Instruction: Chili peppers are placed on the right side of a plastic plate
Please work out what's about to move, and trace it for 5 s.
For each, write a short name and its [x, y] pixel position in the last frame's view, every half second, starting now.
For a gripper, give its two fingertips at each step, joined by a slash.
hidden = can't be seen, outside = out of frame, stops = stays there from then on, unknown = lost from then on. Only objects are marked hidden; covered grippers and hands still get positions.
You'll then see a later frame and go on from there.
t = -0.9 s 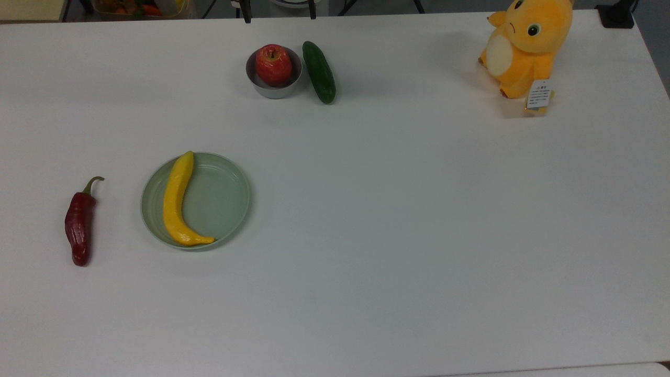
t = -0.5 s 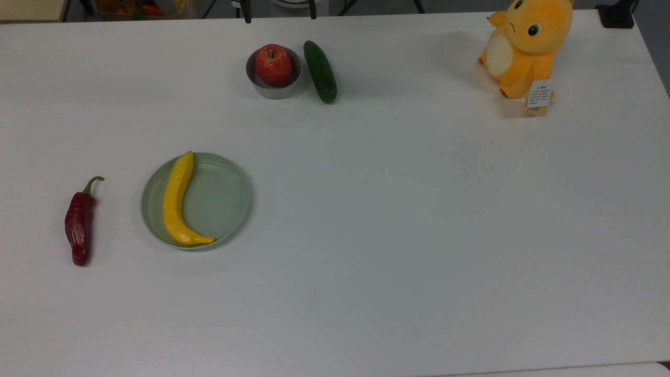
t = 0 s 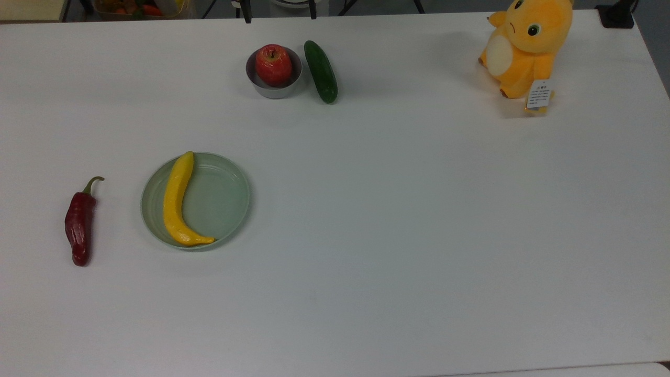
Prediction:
dark red chili pepper: [81, 223] [81, 223] [81, 223] [81, 223] [81, 223] [81, 223] [81, 223] [81, 223] [84, 225] [74, 223] [65, 219]
gripper: [252, 21]/[312, 17] [246, 20]/[305, 17] [201, 25]/[260, 23] [109, 53]/[172, 53] [48, 113]/[109, 119] [45, 169]/[100, 177] [55, 195]/[107, 203] [66, 204]/[109, 210] [77, 209]/[96, 212] [66, 207]/[86, 210] [55, 203]/[76, 206]

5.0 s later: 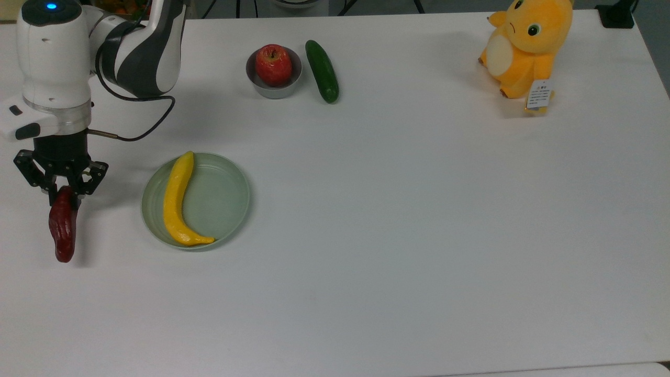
dark red chili pepper: [64, 219] [65, 203] [87, 179] [119, 186] [128, 192] stops
gripper: [55, 203]/[75, 206] [55, 185]/[75, 188] [75, 163]/[95, 164] [108, 170]/[127, 168] [108, 178]/[135, 175] [89, 172]/[140, 169] [85, 115]/[141, 120] [136, 19]/[194, 31] outside/[297, 4] [277, 9]/[336, 12] [255, 27]/[315, 26]

